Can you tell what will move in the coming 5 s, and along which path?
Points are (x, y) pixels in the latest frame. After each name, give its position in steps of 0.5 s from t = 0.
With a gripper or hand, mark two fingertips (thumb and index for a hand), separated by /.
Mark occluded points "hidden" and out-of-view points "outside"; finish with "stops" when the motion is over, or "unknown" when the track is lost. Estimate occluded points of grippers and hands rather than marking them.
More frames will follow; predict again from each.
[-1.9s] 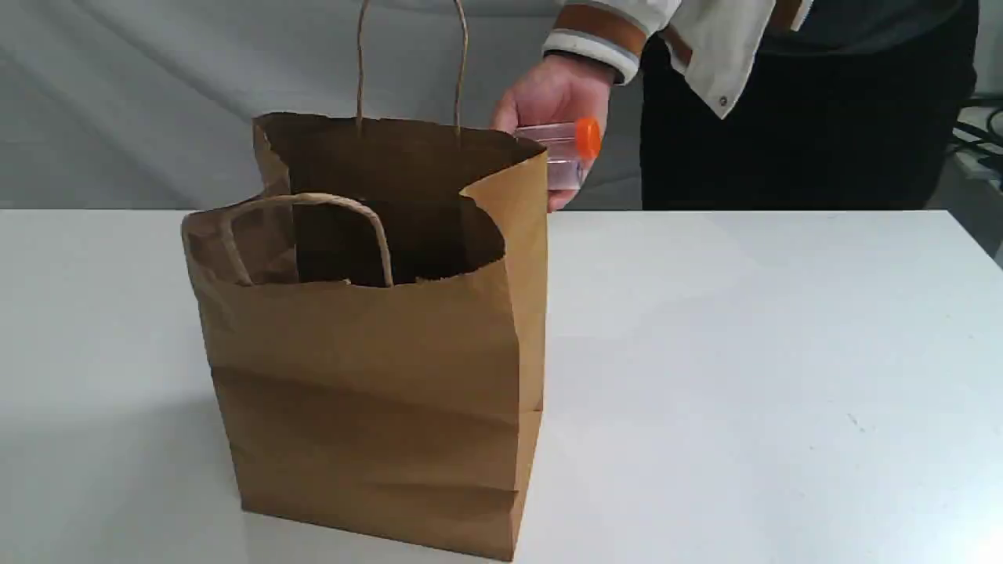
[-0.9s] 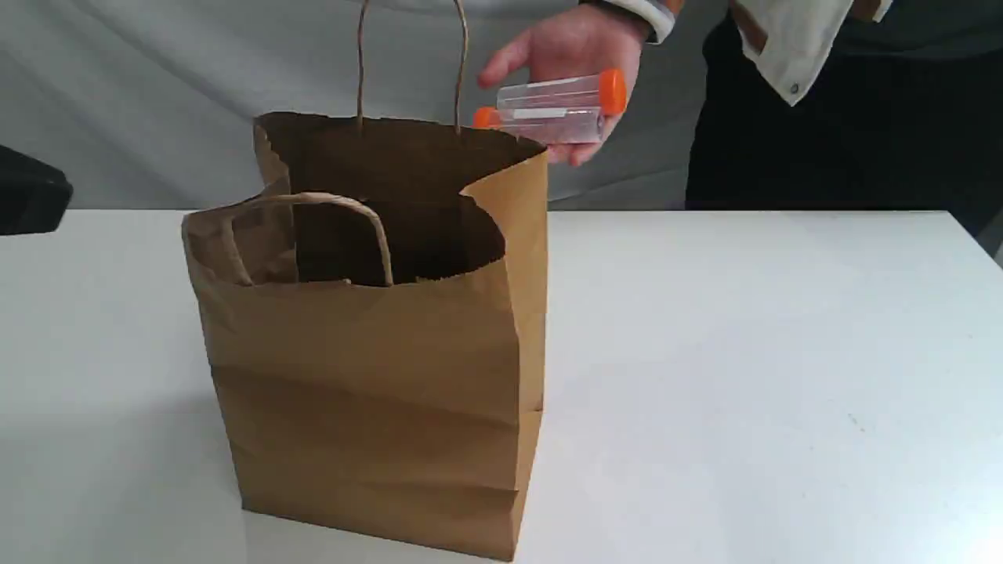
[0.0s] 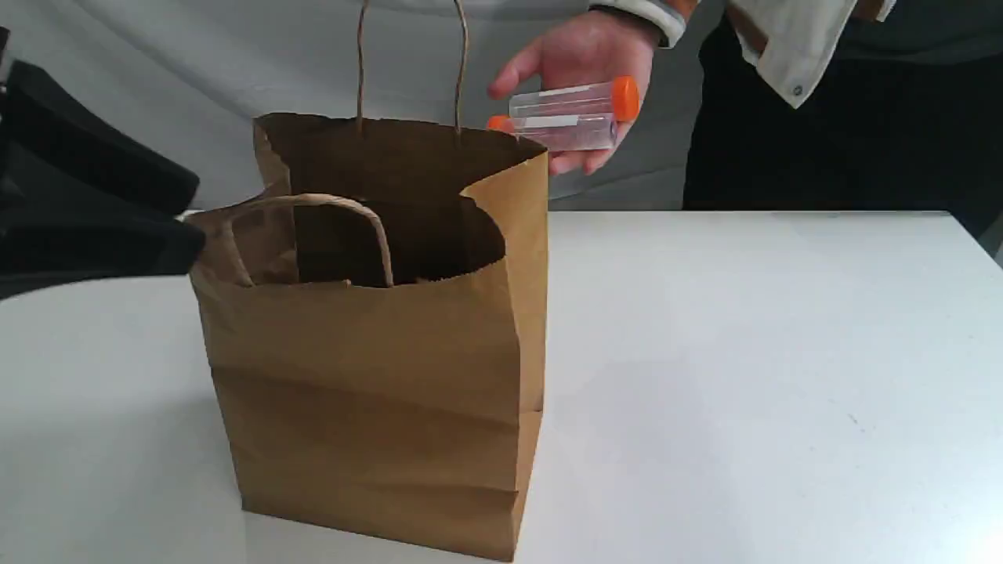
brown paper bag: (376, 329) (376, 329) (376, 329) (375, 331) (373, 335) (373, 335) (373, 335) (361, 298) (340, 316) (312, 320) (282, 317)
clear tube with orange cap: (574, 105) (570, 88) (569, 81) (571, 81) (571, 82) (570, 85) (564, 78) (556, 69) (544, 49) (516, 30) (486, 13)
clear tube with orange cap: (552, 132) (545, 110) (544, 105) (546, 105) (546, 105) (544, 107) (537, 100) (528, 91) (517, 77) (488, 64) (455, 52)
left gripper: (197, 183)/(204, 241) (218, 196)/(224, 260) (261, 177)/(269, 226) (283, 197)/(286, 220) (284, 199)/(287, 222) (284, 199)/(287, 222) (284, 199)/(287, 222) (292, 192)/(295, 211) (316, 98)/(317, 122) (317, 45)/(317, 60) (311, 8)/(311, 10)
right gripper: outside (838, 31)/(838, 52) (768, 53)/(768, 78) (703, 58)/(704, 83) (611, 49)/(615, 71) (512, 95)/(523, 119) (480, 147)/(492, 166) (477, 134)/(488, 153) (507, 171)/(516, 190) (512, 182)/(522, 201) (508, 183)/(519, 202)
human hand: (492, 92)/(530, 165) (494, 74)/(519, 136) (491, 64)/(516, 131) (492, 64)/(516, 130) (492, 65)/(516, 131) (490, 65)/(515, 132) (482, 58)/(509, 126) (477, 46)/(501, 118) (466, 30)/(480, 100) (437, 19)/(447, 89) (403, 10)/(413, 80)

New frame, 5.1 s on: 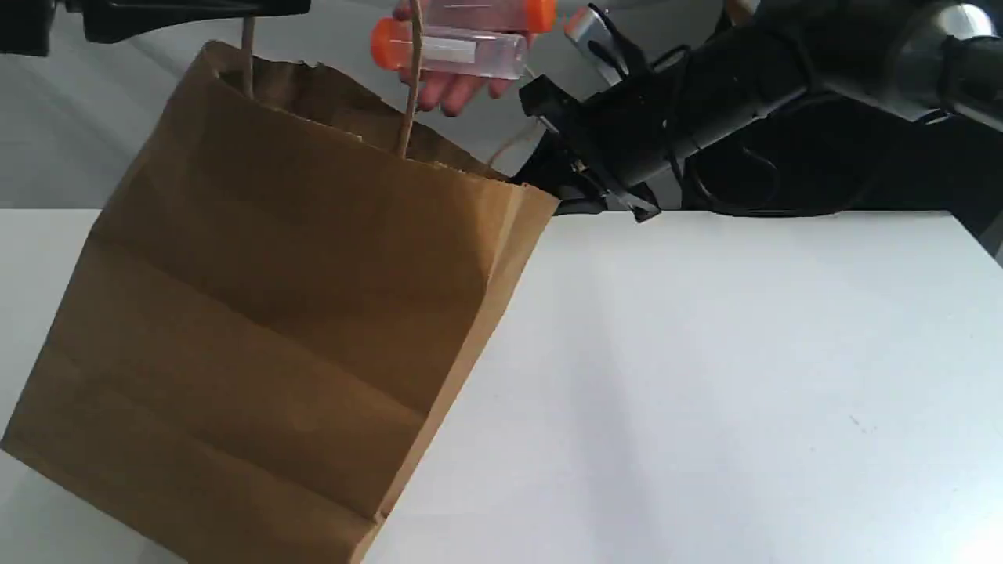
brown paper bag: (276, 316) (295, 294) (324, 261) (386, 198) (409, 196) (423, 240) (439, 264) stops
left gripper: (310, 0)/(310, 0) (313, 3)/(311, 17) (319, 5)/(317, 30) (334, 21)/(336, 45) (327, 77)/(329, 98) (311, 107)/(312, 126) (327, 145)/(327, 162) (329, 124)/(330, 142) (315, 103)/(315, 125) (250, 121)/(246, 144) (180, 121)/(175, 144)
right gripper: (508, 183)/(519, 202) (503, 166)/(514, 185) (504, 134)/(515, 153) (528, 58)/(537, 77) (529, 56)/(538, 76) (525, 107)/(536, 125) (527, 138)/(539, 152) (528, 138)/(541, 152) (531, 138)/(544, 152) (536, 138)/(548, 152) (540, 126)/(553, 139)

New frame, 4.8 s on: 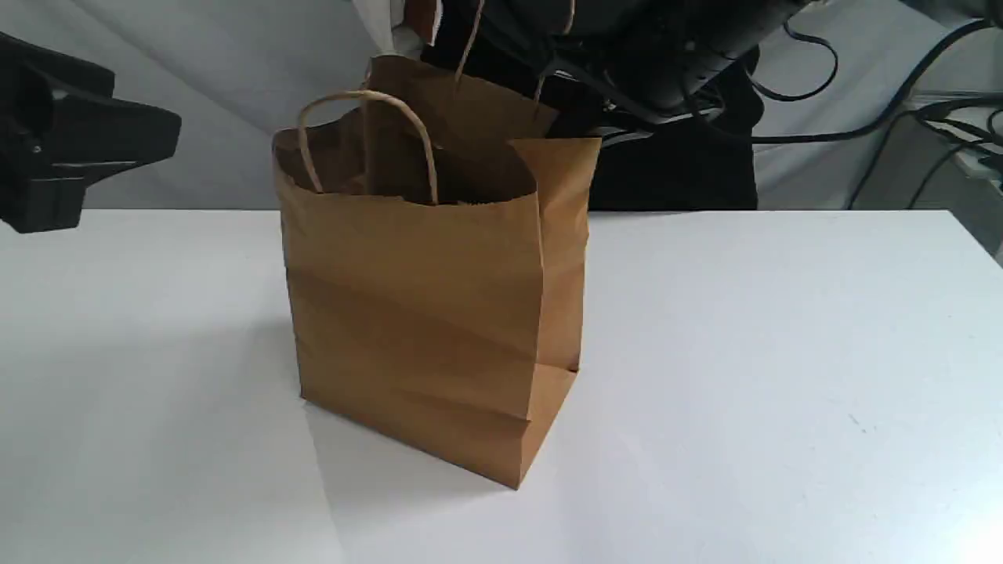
right gripper: (542, 139)/(555, 152) (538, 106)/(551, 121) outside outside outside outside outside outside outside outside outside

